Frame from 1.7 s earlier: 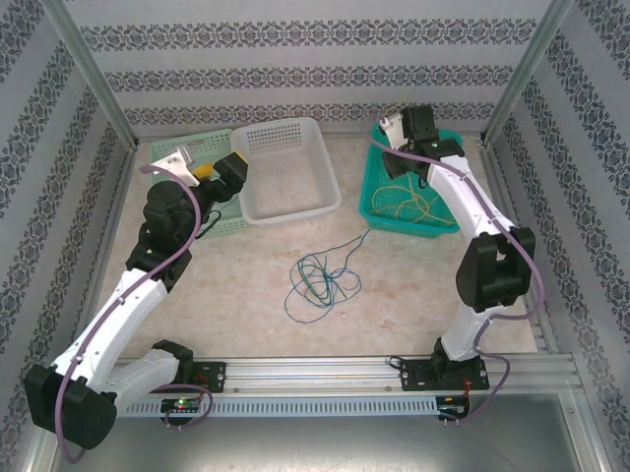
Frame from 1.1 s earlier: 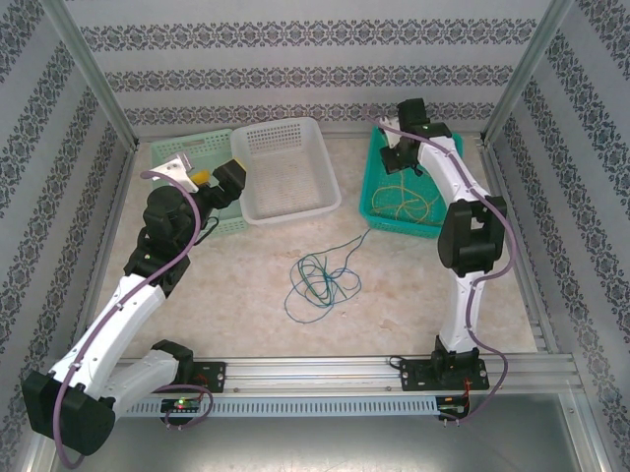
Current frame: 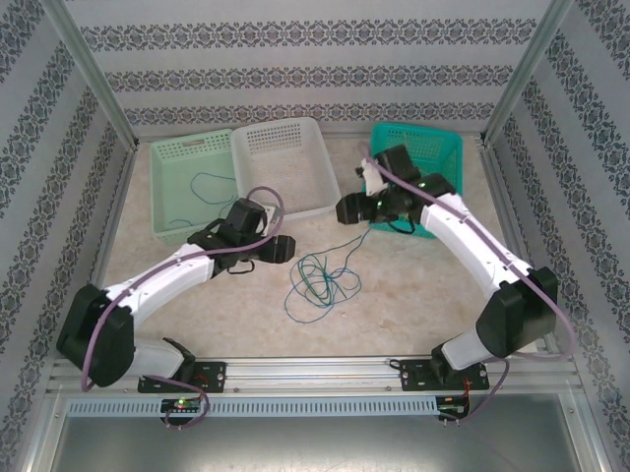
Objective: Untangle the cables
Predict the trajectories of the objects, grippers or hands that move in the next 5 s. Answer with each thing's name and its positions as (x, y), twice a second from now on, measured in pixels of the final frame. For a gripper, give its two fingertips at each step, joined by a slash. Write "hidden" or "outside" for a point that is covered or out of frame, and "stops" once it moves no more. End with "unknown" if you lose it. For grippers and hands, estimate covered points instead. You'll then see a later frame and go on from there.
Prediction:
green cable: (317, 279) (317, 279) (317, 279) (317, 274) (313, 255) (310, 238) (312, 233) (314, 239) (315, 253) (323, 240) (318, 229)
green cable: (330, 264) (330, 264) (330, 264) (329, 263) (324, 258) (319, 253) (317, 252) (316, 254) (317, 260) (318, 257) (317, 254)
light blue cable: (322, 290) (322, 290) (322, 290) (322, 287) (321, 277) (319, 269) (315, 267) (313, 268) (313, 273) (316, 272) (316, 266)
robot's left gripper: (267, 242)/(291, 247) (266, 250)/(288, 251) (257, 250)/(281, 250) (253, 247)/(277, 247) (266, 240)/(288, 242) (289, 232)/(307, 236) (301, 231)/(301, 231) (302, 238)/(302, 238) (305, 251)/(305, 251) (307, 254)/(307, 254) (304, 233)/(304, 233)
robot's right gripper: (342, 214)/(366, 213) (319, 274)/(333, 270) (321, 269)/(329, 266) (326, 260)/(326, 260) (328, 225)/(328, 225) (319, 219)/(319, 218) (334, 220)/(334, 220) (353, 224)/(353, 224) (350, 218)/(350, 218) (348, 214)/(370, 187) (352, 225)/(369, 222)

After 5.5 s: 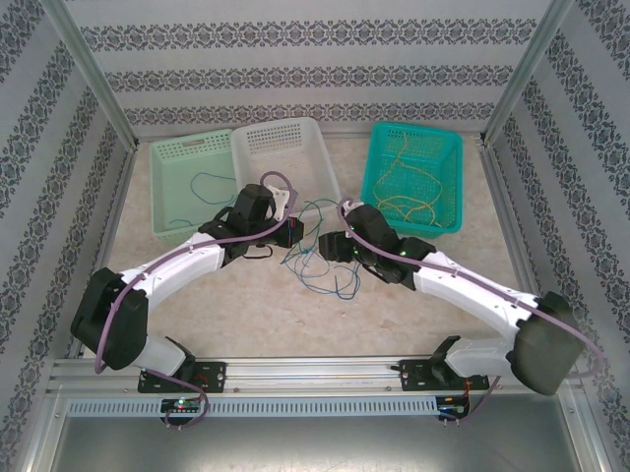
green cable: (313, 227) (311, 225) (309, 222) (297, 207) (285, 191) (282, 185) (283, 185) (265, 169) (254, 148) (269, 154) (283, 166)
green cable: (316, 253) (316, 252) (315, 251) (313, 237) (312, 223) (313, 220) (316, 225) (328, 237) (337, 245) (333, 242) (331, 240)
light blue cable: (314, 265) (314, 265) (314, 264) (314, 252) (315, 241) (318, 240) (324, 246) (335, 251) (346, 257) stops
dark blue cable: (337, 275) (337, 275) (337, 274) (335, 267) (334, 259) (336, 256) (340, 258) (349, 263) (359, 269) stops
robot's left gripper: (304, 230)/(304, 230) (305, 226)/(305, 226) (297, 224)/(297, 224) (273, 224)/(273, 224) (257, 204)/(257, 204) (264, 199)/(264, 199) (265, 200)/(265, 200) (239, 183)/(239, 183) (231, 162)/(231, 162) (248, 161)/(248, 161) (261, 165)/(261, 165)
robot's right gripper: (324, 241)/(343, 238) (313, 229)/(331, 227) (322, 217)/(322, 217) (334, 231)/(334, 232) (336, 221)/(357, 240) (300, 251)/(322, 245) (299, 239)/(303, 238) (328, 252)/(328, 252) (332, 259)/(332, 259) (325, 260)/(336, 260) (337, 231)/(354, 235)

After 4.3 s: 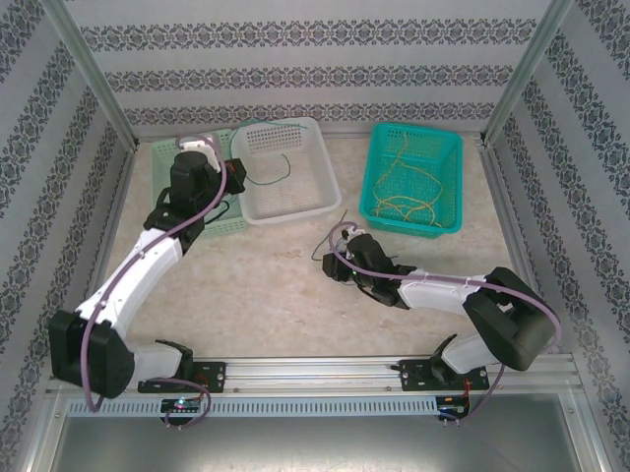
green cable: (264, 149) (278, 161) (292, 173) (298, 182) (292, 189) (273, 166) (290, 180) (302, 191) (308, 193) (306, 180) (301, 160)
robot's left gripper: (241, 163)/(241, 163) (256, 163)/(256, 163) (269, 178)/(269, 178) (273, 182)/(273, 182) (266, 193)/(266, 193) (246, 178)/(246, 178) (266, 181)/(266, 181) (289, 198)/(289, 198) (292, 198)/(292, 198) (293, 214)/(293, 214) (278, 161)/(278, 161)
robot's right gripper: (325, 260)/(336, 259) (328, 253)/(344, 253) (334, 190)/(351, 196) (317, 191)/(330, 196) (329, 197)/(329, 198) (316, 183)/(323, 201) (289, 164)/(300, 169) (286, 149)/(294, 155) (281, 153)/(281, 153) (298, 182)/(320, 174) (345, 163)/(372, 171)

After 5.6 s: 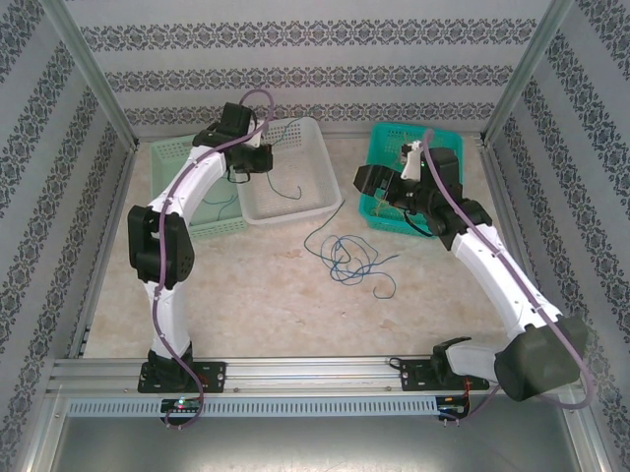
green cable: (283, 162) (276, 180) (276, 180) (276, 177) (276, 174) (279, 170) (288, 163) (293, 161) (296, 163) stops
white plastic basket: (285, 170) (285, 170) (285, 170) (287, 168) (288, 165) (291, 162) (301, 153) (306, 150) (309, 154) stops
robot's left gripper: (268, 164)/(269, 164) (245, 173)/(277, 169) (255, 223)/(284, 224) (263, 230)/(290, 231) (278, 245)/(302, 249) (290, 232)/(313, 236) (299, 227)/(318, 234) (300, 234)/(317, 241) (293, 230)/(314, 239) (281, 222)/(307, 229) (272, 229)/(299, 237)
robot's right gripper: (357, 176)/(383, 186) (349, 204)/(369, 209) (342, 245)/(355, 246) (344, 247)/(354, 248) (351, 245)/(364, 247) (353, 251)/(367, 252) (354, 250)/(370, 252) (360, 251)/(376, 253) (361, 253)/(376, 255) (346, 260)/(358, 261) (346, 261)/(353, 263)

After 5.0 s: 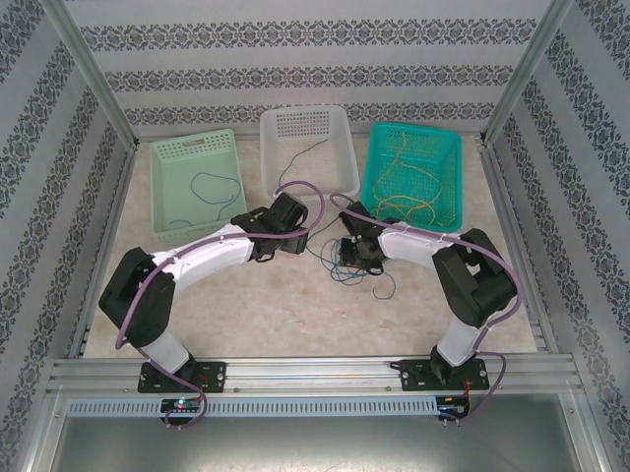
green cable: (328, 238) (326, 239) (329, 245) (334, 248) (336, 247) (337, 240) (323, 216) (312, 199) (308, 191) (300, 131) (300, 117)
robot's left gripper: (272, 229)/(299, 237) (269, 230)/(296, 237) (282, 234)/(308, 242) (296, 238)/(319, 244) (316, 233)/(318, 233) (311, 227)/(311, 227) (304, 213)/(304, 213) (294, 193)/(294, 193) (292, 196)/(292, 196) (257, 150)/(257, 150) (279, 98)/(279, 98)
robot's right gripper: (346, 261)/(353, 263) (351, 260)/(351, 260) (359, 252)/(359, 251) (367, 247)/(368, 247) (367, 247)/(367, 247) (398, 260)/(398, 260) (397, 251)/(412, 270) (334, 255)/(362, 252) (295, 243)/(315, 233) (316, 239)/(317, 239) (335, 223)/(335, 223)

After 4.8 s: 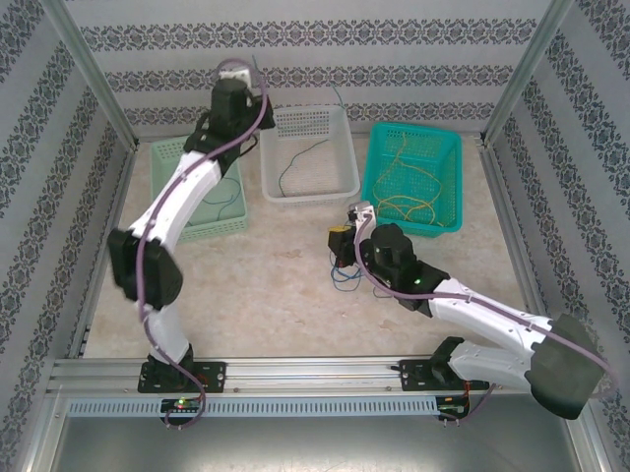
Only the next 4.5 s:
green cable: (295, 95) (307, 150) (310, 174) stops
light blue cable: (348, 259) (350, 232) (350, 218) (348, 213) (346, 209) (343, 207) (334, 203) (281, 187) (201, 164) (196, 201)
dark blue cable: (362, 273) (359, 275) (356, 275) (355, 274) (354, 274) (354, 274) (354, 274) (353, 270) (351, 264) (351, 264)
robot's left gripper: (265, 103)/(265, 103) (283, 129)/(283, 129) (269, 143)/(299, 149) (287, 149)/(313, 160) (332, 186)/(346, 204) (329, 189)/(342, 209) (344, 196)/(345, 198) (280, 132)/(280, 132) (225, 113)/(225, 113) (183, 139)/(183, 139)
robot's right gripper: (328, 231)/(329, 231) (346, 188)/(346, 187) (337, 165)/(338, 165) (350, 142)/(350, 142) (342, 139)/(342, 139) (342, 137)/(342, 137) (340, 134)/(340, 134) (336, 157)/(355, 164) (333, 224)/(349, 228) (328, 236)/(344, 239)

